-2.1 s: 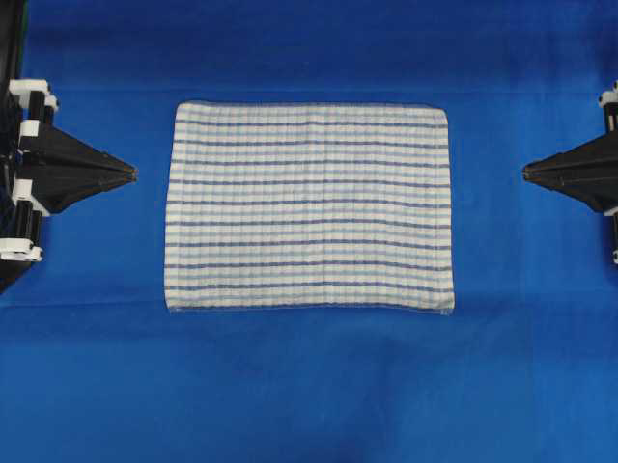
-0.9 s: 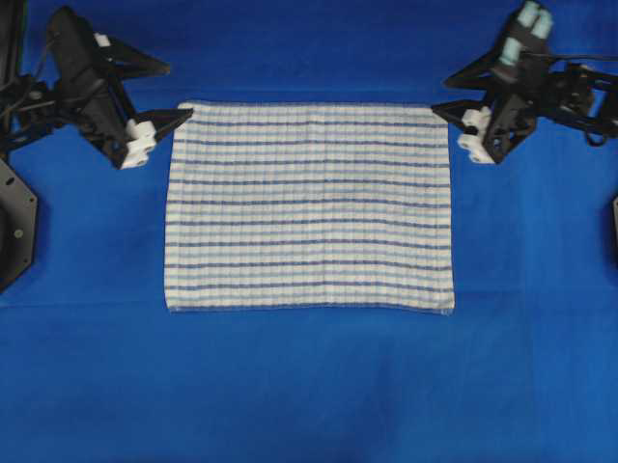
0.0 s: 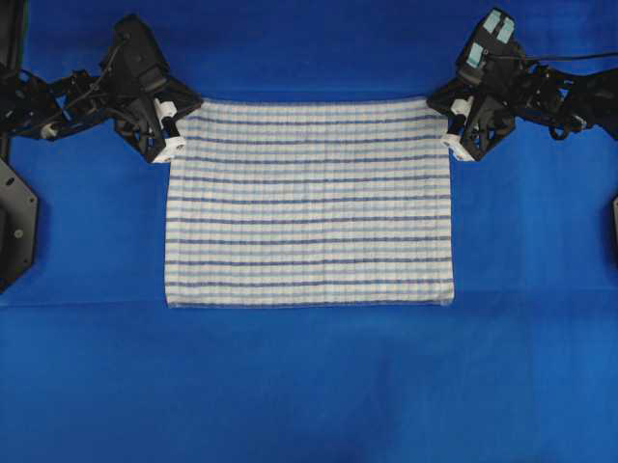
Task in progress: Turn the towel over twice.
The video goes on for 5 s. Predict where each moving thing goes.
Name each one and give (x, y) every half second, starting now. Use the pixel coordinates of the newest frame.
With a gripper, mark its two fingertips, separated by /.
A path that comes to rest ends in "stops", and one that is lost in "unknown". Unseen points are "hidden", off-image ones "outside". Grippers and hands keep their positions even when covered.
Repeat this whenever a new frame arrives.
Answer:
blue-striped white towel: (309, 203) (310, 182) (311, 109) (309, 58) (307, 96) (305, 135) (304, 159) (304, 175) (304, 191) (304, 201) (304, 206)
robot's left gripper: (199, 81)/(201, 85) (203, 55)/(205, 59) outside outside outside (139, 67)/(141, 74) (165, 194)/(165, 201) (185, 238)/(184, 244) (195, 241)/(194, 247) (197, 227)/(186, 290) (178, 173)/(174, 240)
robot's right gripper: (432, 111)/(441, 96) (434, 89)/(444, 75) (447, 13)/outside outside outside (449, 115)/(454, 90) (444, 216)/(445, 194) (433, 250)/(434, 229) (429, 253)/(430, 233) (427, 289)/(427, 232) (428, 234)/(432, 174)

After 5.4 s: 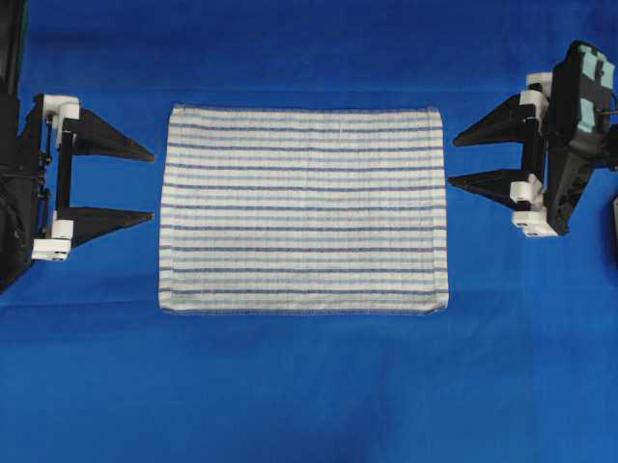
blue-striped white towel: (304, 210) (304, 210) (304, 210) (304, 210) (304, 210) (305, 184) (306, 111) (303, 36) (292, 12) (299, 55) (301, 139)
robot's left gripper: (153, 145)/(151, 215) (153, 97)/(166, 160) (165, 65)/(190, 117) (194, 63)/(218, 108) (201, 94)/(203, 99) (206, 66)/(209, 71) outside outside outside (163, 7)/(166, 13) (181, 150)/(182, 156)
robot's right gripper: (448, 194)/(457, 133) (435, 150)/(454, 96) (428, 124)/(454, 82) (422, 128)/(447, 88) (430, 116)/(439, 101) (429, 99)/(438, 84) (440, 12)/outside outside outside (440, 41)/(450, 16) (438, 180)/(442, 156)

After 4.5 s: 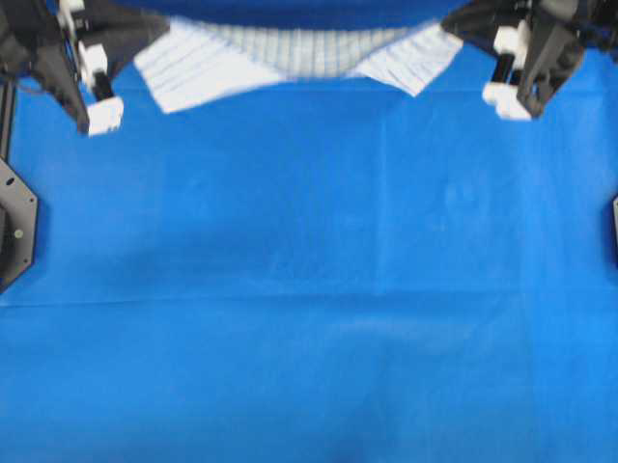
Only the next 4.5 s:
blue-striped white towel: (299, 53) (301, 139) (300, 169) (299, 175) (299, 182) stops
robot's left gripper: (162, 4)/(165, 11) (181, 147)/(182, 153) (189, 236)/(188, 241) (194, 254)/(193, 260) (205, 225)/(194, 288) (195, 216)/(183, 279) (158, 170)/(149, 240) (119, 140)/(115, 211) (77, 129)/(78, 197) (84, 142)/(84, 205)
robot's right gripper: (441, 39)/(451, 14) (438, 178)/(442, 154) (435, 253)/(437, 231) (431, 267)/(433, 246) (428, 283)/(431, 233) (429, 274)/(431, 212) (445, 230)/(449, 163) (485, 200)/(493, 130) (543, 187)/(552, 122) (543, 193)/(551, 135)

